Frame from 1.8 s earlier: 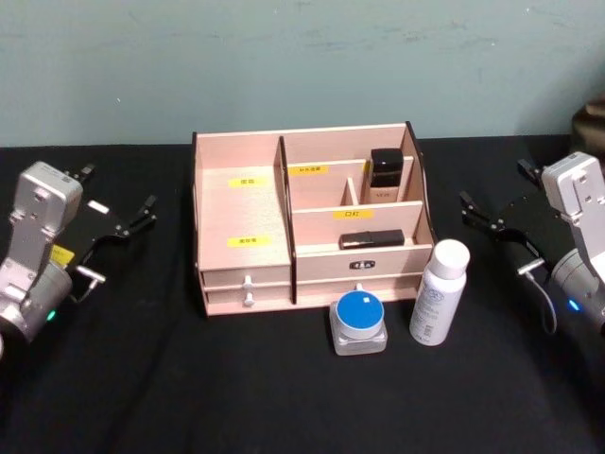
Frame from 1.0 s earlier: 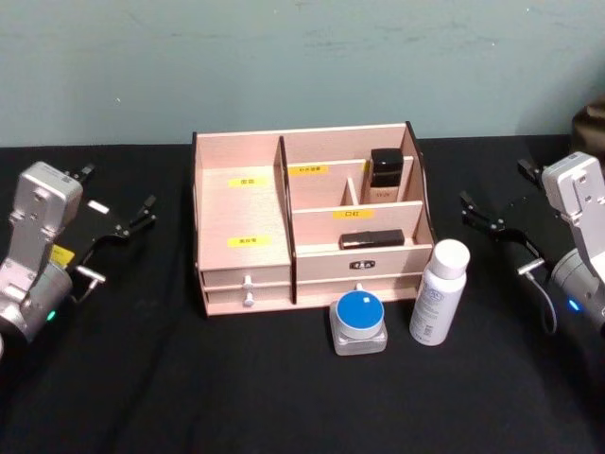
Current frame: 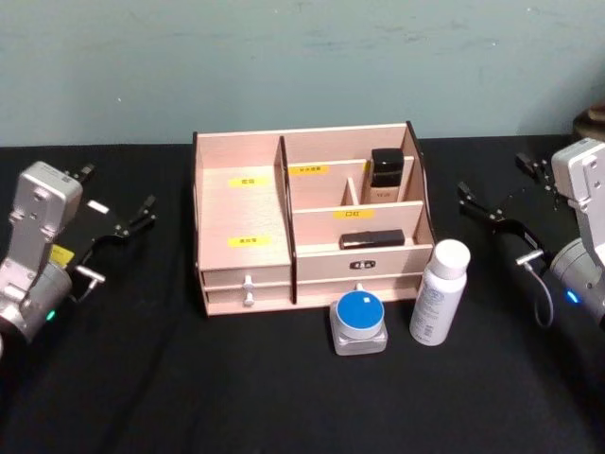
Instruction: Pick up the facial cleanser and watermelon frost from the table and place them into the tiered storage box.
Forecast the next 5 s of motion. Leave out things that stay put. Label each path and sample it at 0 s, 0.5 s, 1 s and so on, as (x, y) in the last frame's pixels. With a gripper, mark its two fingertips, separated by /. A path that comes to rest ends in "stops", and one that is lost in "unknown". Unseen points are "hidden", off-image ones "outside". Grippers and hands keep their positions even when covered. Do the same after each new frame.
robot's right gripper: (465, 188)/(520, 160) (475, 177)/(535, 148) (481, 223)/(541, 189) (466, 264)/(523, 230) (450, 296)/(502, 266) (438, 308)/(488, 279) (425, 298)/(474, 269) (416, 288)/(465, 258) (417, 286)/(462, 257) (425, 280)/(454, 262) (426, 280)/(455, 262)

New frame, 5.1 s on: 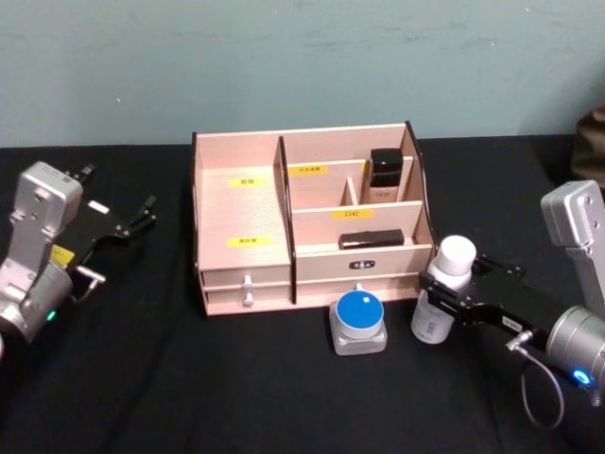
white bottle: (443, 289) (435, 243) (401, 199) (364, 168) (343, 151) (337, 149) (335, 158) (331, 180) (329, 184) (316, 177) (314, 176)
robot's right gripper: (427, 279)/(456, 261) (422, 242)/(452, 221) (382, 185)/(412, 162) (344, 153)/(373, 131) (323, 140)/(351, 119) (320, 135)/(348, 115) (320, 146)/(347, 126) (316, 172)/(342, 153) (314, 178)/(340, 159) (311, 181)/(343, 157) (308, 180)/(351, 147)

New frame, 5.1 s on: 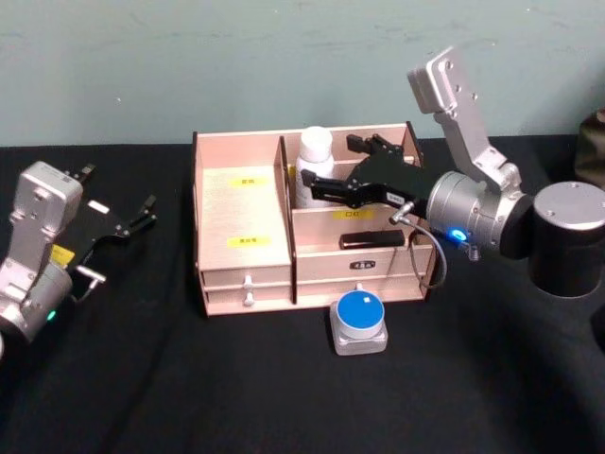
robot's right gripper: (308, 177)/(351, 143) (335, 177)/(382, 138) (357, 260)/(405, 218) (368, 340)/(417, 298) (370, 355)/(418, 316) (349, 345)/(394, 305) (345, 334)/(390, 294) (343, 331)/(389, 292) (338, 332)/(383, 294) (335, 334)/(380, 296) (340, 329)/(374, 300)

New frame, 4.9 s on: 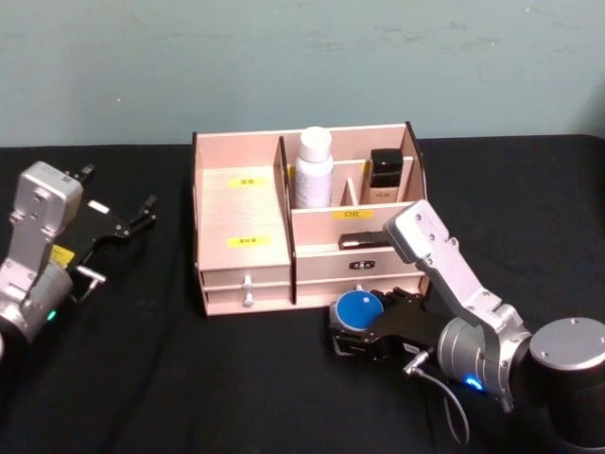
cream jar with blue lid: (358, 323) (357, 324) (351, 314) (321, 285) (272, 251) (254, 229) (250, 218) stops
robot's right gripper: (339, 330)/(376, 299) (341, 328)/(374, 301) (341, 323)/(374, 295) (310, 290)/(343, 258) (254, 254)/(289, 222) (232, 229)/(267, 199) (232, 220)/(266, 191) (235, 221)/(270, 192) (230, 226)/(276, 188) (230, 211)/(278, 172) (263, 161)/(320, 120)

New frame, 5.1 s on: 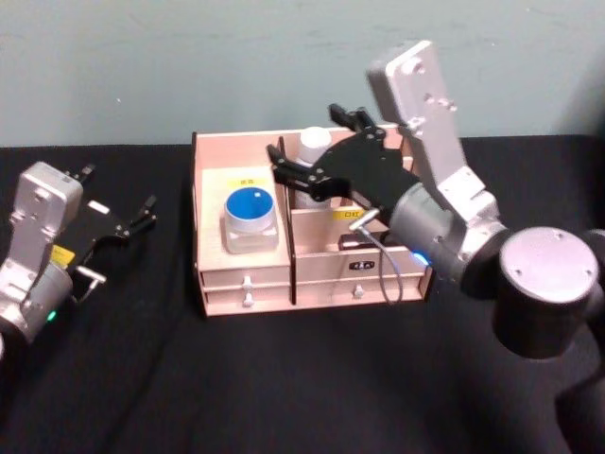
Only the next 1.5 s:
robot's right gripper: (275, 153)/(335, 114) (395, 136)/(462, 110) (442, 164)/(507, 146) (438, 194)/(498, 178)

